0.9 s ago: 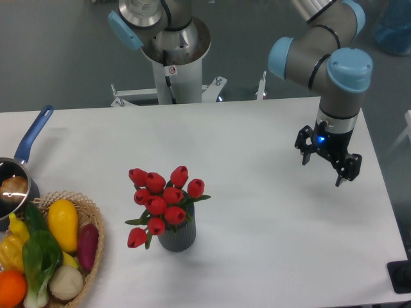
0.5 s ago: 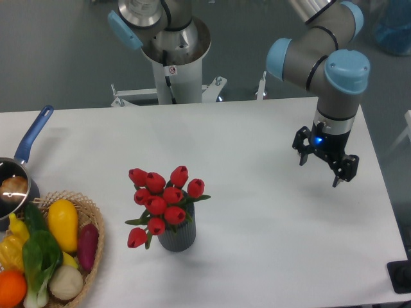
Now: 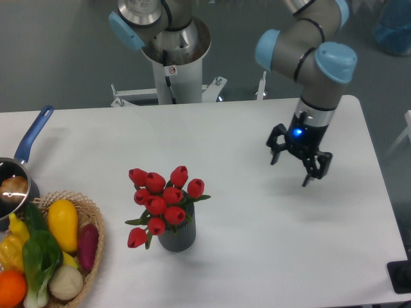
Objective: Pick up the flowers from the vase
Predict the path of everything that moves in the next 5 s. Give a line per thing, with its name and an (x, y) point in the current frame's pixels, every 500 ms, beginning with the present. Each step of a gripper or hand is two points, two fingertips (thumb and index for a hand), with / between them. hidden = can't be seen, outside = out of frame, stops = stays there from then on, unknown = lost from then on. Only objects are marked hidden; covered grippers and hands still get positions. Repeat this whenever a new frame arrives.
red tulip bouquet: (164, 205) (164, 205) (164, 205) (164, 205) (162, 205) (161, 205) (162, 202) (159, 181) (157, 160) (206, 167) (255, 173)
dark gray ribbed vase: (177, 224) (177, 224) (177, 224) (177, 224) (177, 224) (176, 223) (174, 221) (173, 219) (172, 219) (170, 217) (168, 216)
gripper: (305, 182)/(276, 163) (270, 179)/(241, 159) (235, 190)/(204, 167) (199, 202)/(170, 172) (187, 215)/(160, 183) (170, 206)/(164, 199) (173, 201)/(169, 197) (164, 179)/(160, 174) (165, 160)/(161, 155) (198, 140)/(192, 136) (266, 151)/(260, 149)

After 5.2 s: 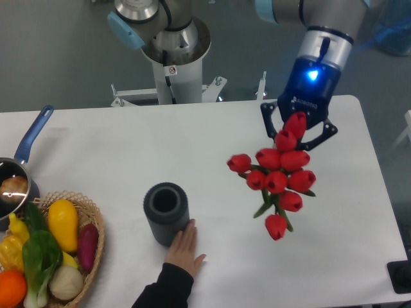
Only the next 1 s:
red tulip bouquet: (277, 176) (295, 191) (302, 196)
dark gray ribbed vase: (168, 215) (137, 203) (137, 203)
human hand: (205, 255)/(195, 227) (178, 248)/(167, 222) outside
gripper: (283, 169)/(277, 167) (302, 179)/(297, 177) (311, 180)/(305, 178)

